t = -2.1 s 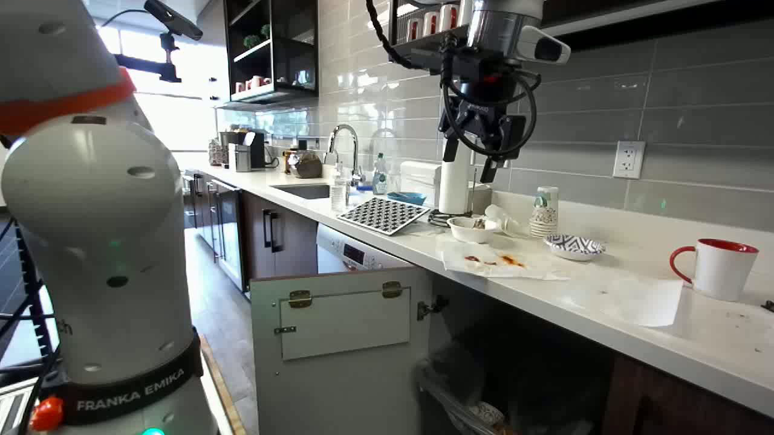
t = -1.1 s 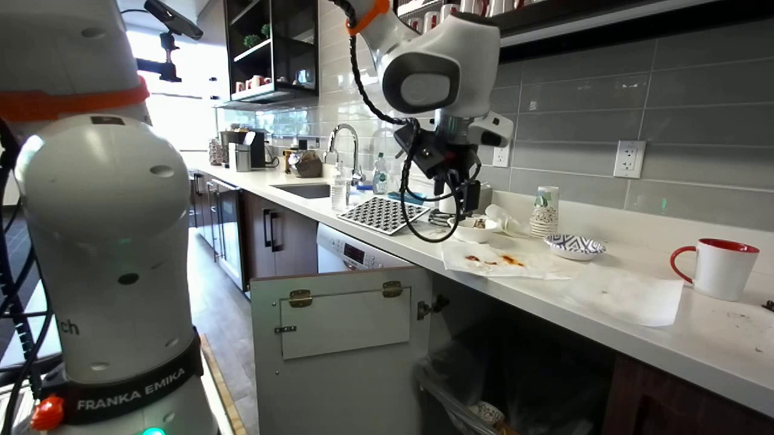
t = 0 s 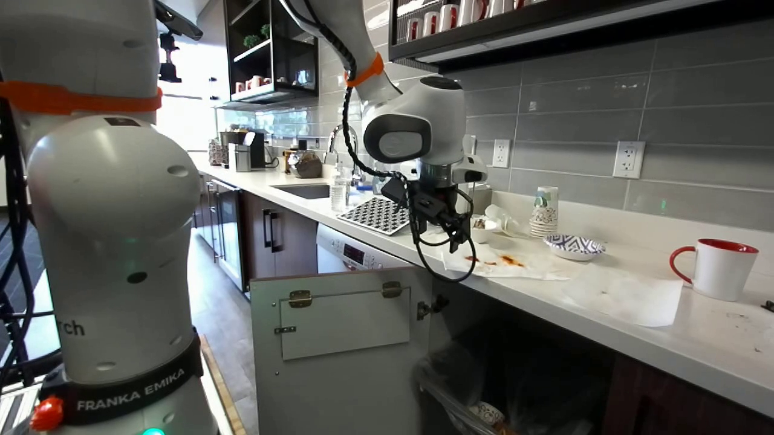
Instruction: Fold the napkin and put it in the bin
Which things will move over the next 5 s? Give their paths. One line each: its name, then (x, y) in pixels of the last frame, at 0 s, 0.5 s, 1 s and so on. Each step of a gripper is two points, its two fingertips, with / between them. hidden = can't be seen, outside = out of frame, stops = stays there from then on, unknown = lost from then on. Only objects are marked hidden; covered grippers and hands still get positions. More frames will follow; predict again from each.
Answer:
gripper: (452, 250)/(423, 233) (438, 254)/(404, 249) (472, 259)/(435, 264) (460, 244)/(426, 250) (453, 249)/(419, 255) (458, 254)/(425, 262) (456, 262)/(438, 266) (451, 265)/(450, 265) (456, 255)/(455, 255) (454, 246)/(454, 246) (474, 236)/(473, 236)

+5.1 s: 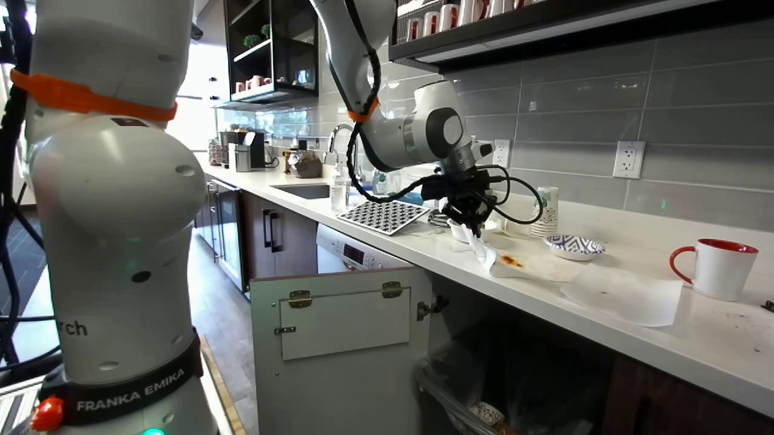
stained white napkin: (509, 257) (516, 259) (523, 260) (530, 261) stops
gripper: (478, 235)/(477, 235) (493, 234)/(493, 234) (528, 236)/(528, 236) (549, 254)/(549, 254) (557, 262)/(548, 263) (573, 235)/(542, 241) (558, 230)/(523, 232) (528, 239)/(494, 237) (525, 254)/(489, 252) (526, 258)/(489, 258) (527, 264)/(502, 264)

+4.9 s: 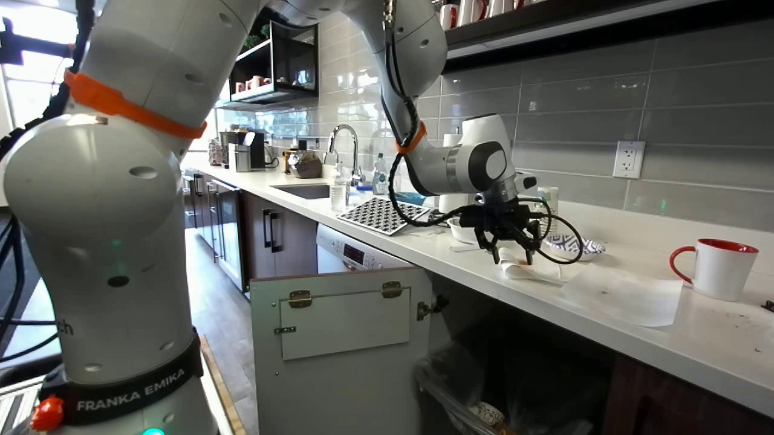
stained white napkin: (530, 266) (532, 268) (531, 262) (524, 249) (505, 237) (486, 237) (453, 258) (429, 285) (420, 309) (434, 307) (444, 311)
gripper: (529, 261)/(498, 261) (521, 267)/(512, 267) (520, 258)/(519, 258) (517, 240)/(517, 241) (500, 229)/(500, 229) (479, 223)/(479, 223) (440, 239)/(439, 239) (413, 267)/(412, 267) (409, 292)/(408, 292) (420, 305)/(420, 305) (432, 282)/(432, 282)

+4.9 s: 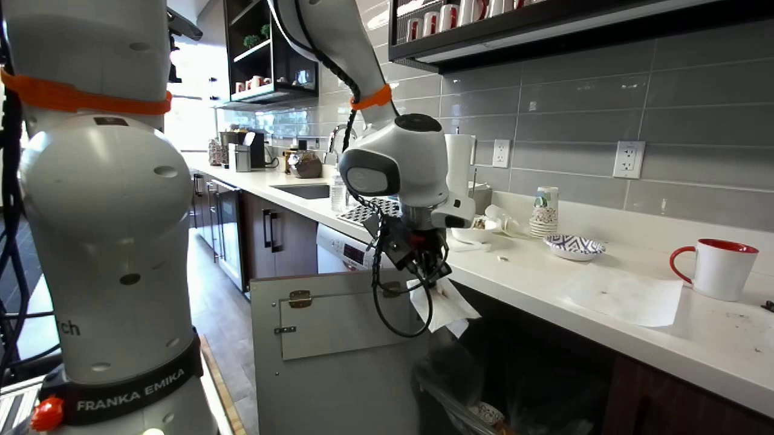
stained white napkin: (444, 306) (443, 326) (443, 347) (443, 367) (455, 377) (470, 373) (476, 375) (480, 373) (484, 382) (487, 416) (488, 418)
gripper: (429, 285)/(429, 285) (428, 296)/(428, 295) (422, 326)/(422, 325) (428, 347)/(428, 346) (442, 356)/(441, 355) (456, 354)/(456, 353) (463, 355)/(463, 354) (464, 353)/(464, 352) (470, 349)/(470, 349) (480, 356)/(469, 341) (475, 370)/(458, 339)

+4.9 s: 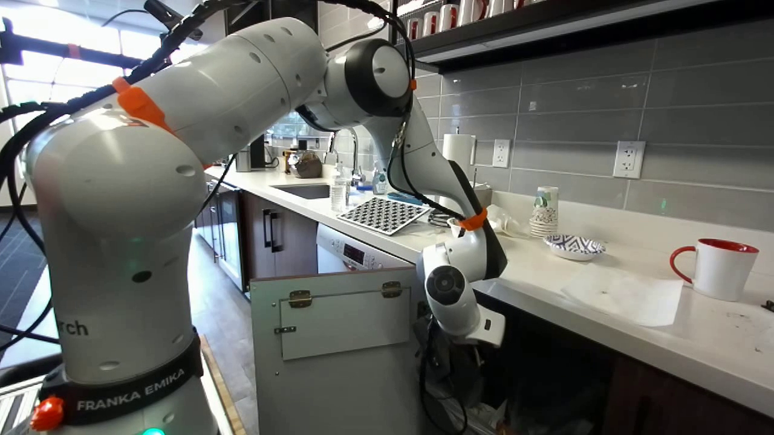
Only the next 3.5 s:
gripper: (480, 365)/(463, 337) (452, 383)/(437, 351) (426, 391)/(407, 359) (410, 372)/(385, 344) (402, 336)/(374, 313) (413, 294)/(384, 281) (417, 261)/(390, 252) unknown

